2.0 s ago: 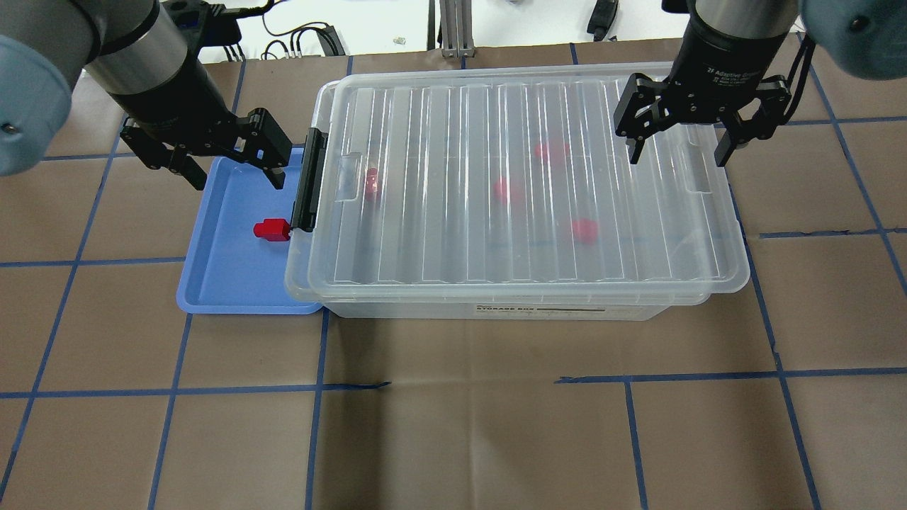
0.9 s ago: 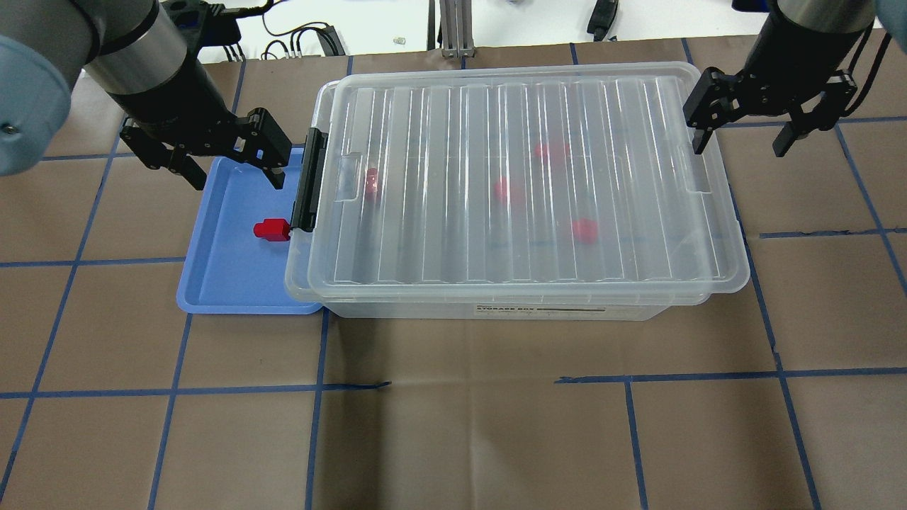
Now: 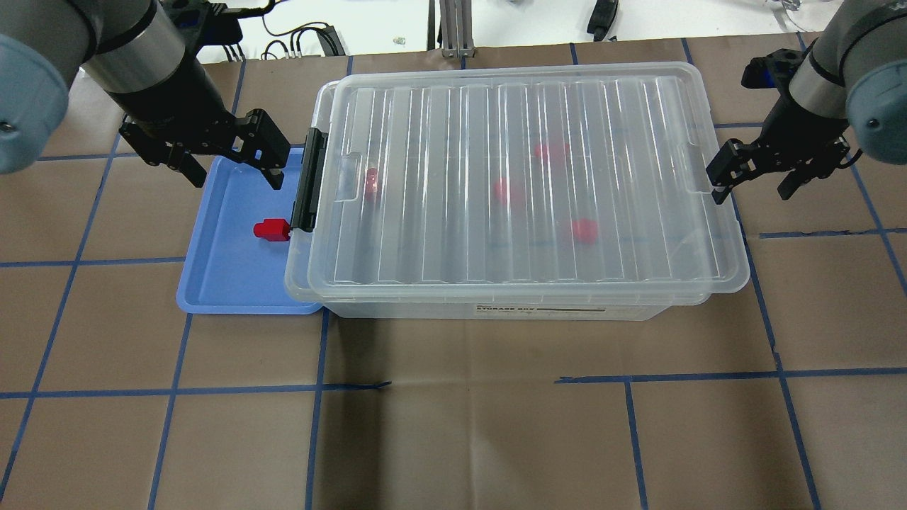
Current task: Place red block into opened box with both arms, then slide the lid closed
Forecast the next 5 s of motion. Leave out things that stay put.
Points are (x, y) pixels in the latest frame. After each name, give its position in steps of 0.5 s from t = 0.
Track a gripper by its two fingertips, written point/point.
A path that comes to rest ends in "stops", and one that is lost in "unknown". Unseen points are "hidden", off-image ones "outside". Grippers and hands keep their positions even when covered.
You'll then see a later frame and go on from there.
red block: (272, 229) (272, 229) (272, 229) (272, 229) (272, 229) (272, 229) (272, 229) (272, 229) (267, 220) (254, 207) (270, 183)
clear ribbed plastic lid: (524, 180) (524, 180) (560, 179) (597, 179) (624, 176) (649, 173) stops
robot's left gripper: (208, 180)/(278, 182) (213, 172)/(270, 197) (212, 161)/(236, 209) (204, 155)/(195, 210) (190, 160)/(175, 211) (224, 176)/(212, 220) (261, 184)/(250, 225) (276, 206)/(266, 246) (276, 216)/(272, 235) (257, 200)/(254, 217) (269, 177)/(266, 196)
robot's right gripper: (718, 199)/(779, 195) (717, 205)/(776, 199) (739, 203)/(796, 195) (789, 199)/(849, 190) (833, 198)/(892, 186) (846, 176)/(903, 162) (848, 173)/(905, 160) (855, 171)/outside (812, 162)/(882, 162) (705, 155)/(781, 164) (642, 166)/(719, 177)

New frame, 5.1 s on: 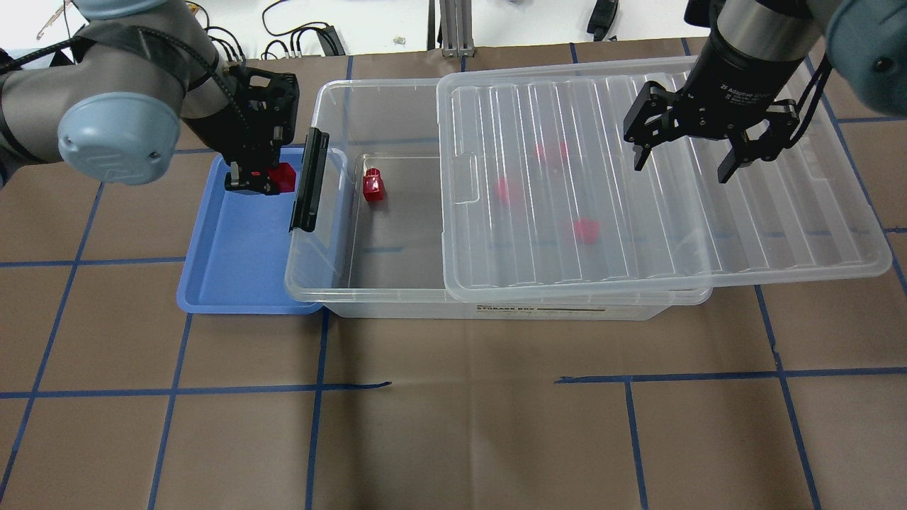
red block: (275, 178) (353, 194) (384, 219) (392, 232) stops
robot's left gripper: (281, 173)/(278, 193) (352, 188)/(352, 207) (385, 212)/(384, 229) (392, 225)/(392, 241) (392, 217)/(391, 242) (374, 183)/(374, 230) (337, 152)/(350, 204) (294, 145)/(342, 181) (243, 155)/(310, 167) (199, 175)/(272, 175) (196, 175)/(268, 173)
robot's right gripper: (640, 166)/(717, 178) (641, 168)/(718, 179) (641, 168)/(718, 179) (641, 169)/(717, 179) (641, 169)/(717, 180) (644, 167)/(721, 176) (735, 156)/(808, 159) (870, 174)/outside (897, 191)/outside (884, 193)/outside (862, 189)/outside

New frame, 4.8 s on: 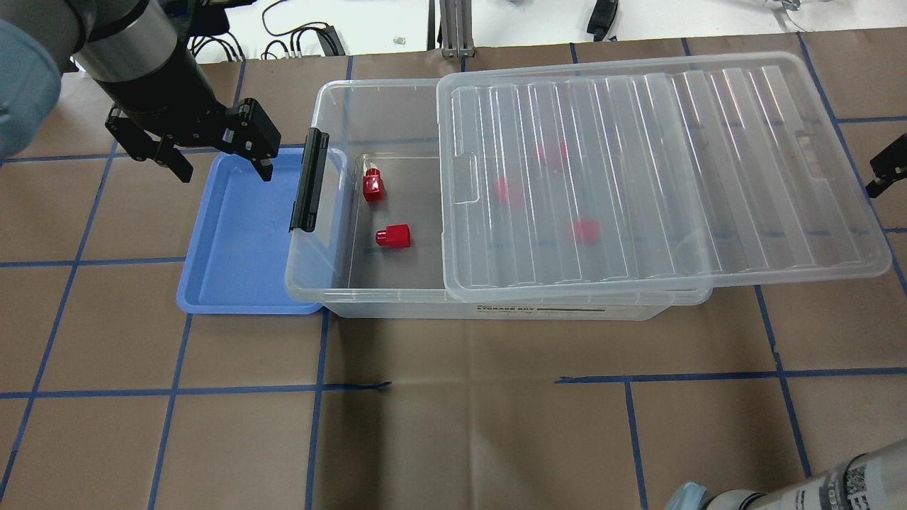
clear ribbed plastic lid: (655, 173) (648, 171) (630, 171) (604, 170) (580, 170) (556, 171) (531, 171) (521, 170) stops
robot's right gripper: (874, 192)/outside (849, 187)/outside (831, 194)/(889, 198) (807, 192)/(864, 193) (783, 193)/(840, 192) (758, 188)/(816, 185) (741, 186)/(799, 182) (728, 183)/(785, 178) (746, 155)/(807, 148) (737, 130)/(809, 128) (644, 143)/(720, 145)

